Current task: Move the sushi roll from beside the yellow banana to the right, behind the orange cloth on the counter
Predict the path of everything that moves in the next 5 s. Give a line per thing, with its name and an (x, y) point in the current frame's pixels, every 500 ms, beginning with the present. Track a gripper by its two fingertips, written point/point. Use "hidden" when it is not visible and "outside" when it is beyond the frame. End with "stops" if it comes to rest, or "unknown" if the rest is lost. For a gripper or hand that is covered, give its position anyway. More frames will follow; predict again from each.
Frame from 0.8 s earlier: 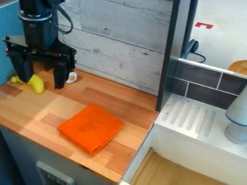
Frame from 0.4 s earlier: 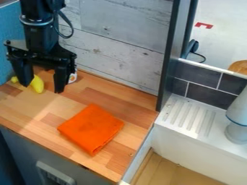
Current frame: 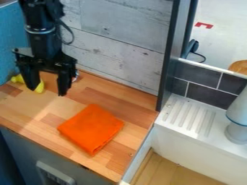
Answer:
sushi roll: (69, 76) (69, 76) (69, 76) (69, 76) (69, 76) (72, 72) (75, 69) (100, 76) (130, 97) (132, 101) (132, 104)
black robot gripper: (33, 90)/(62, 96) (38, 69)/(55, 75) (44, 69)/(60, 75) (50, 68)/(65, 76) (56, 68)/(70, 77) (63, 69)/(74, 77) (69, 69)/(78, 77) (95, 79)/(102, 86) (123, 98)/(130, 108) (121, 98)/(131, 109) (119, 97)/(132, 110)

